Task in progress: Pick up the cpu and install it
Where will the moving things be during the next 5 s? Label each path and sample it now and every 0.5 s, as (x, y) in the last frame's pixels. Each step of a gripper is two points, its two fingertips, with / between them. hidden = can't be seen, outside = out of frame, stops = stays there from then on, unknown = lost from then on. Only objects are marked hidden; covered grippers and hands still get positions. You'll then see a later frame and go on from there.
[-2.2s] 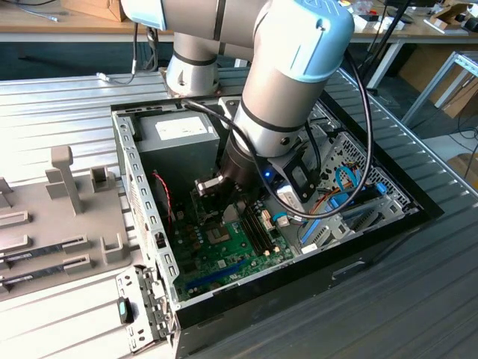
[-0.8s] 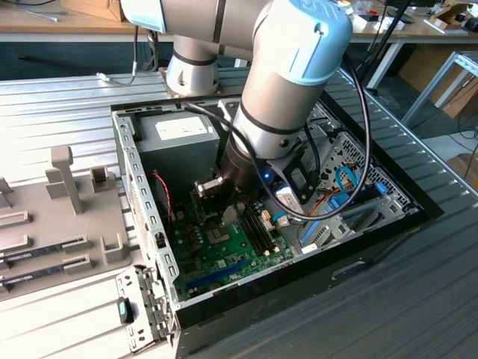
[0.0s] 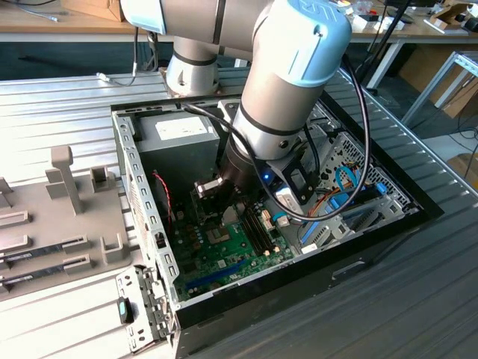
cpu with grey handle: (230, 216) (230, 217) (229, 217) (228, 215) (227, 216) (226, 218) (225, 220) (224, 222) (223, 224) (222, 226) (220, 228)
gripper: (238, 214)/(218, 219) (238, 214)/(218, 219) (238, 215)/(217, 220) (236, 212)/(216, 217) (236, 213)/(216, 218) (234, 215)/(215, 220) (234, 216)/(214, 222) (233, 218)/(213, 224) (231, 220)/(211, 226) (230, 223)/(210, 228) (229, 224)/(209, 229)

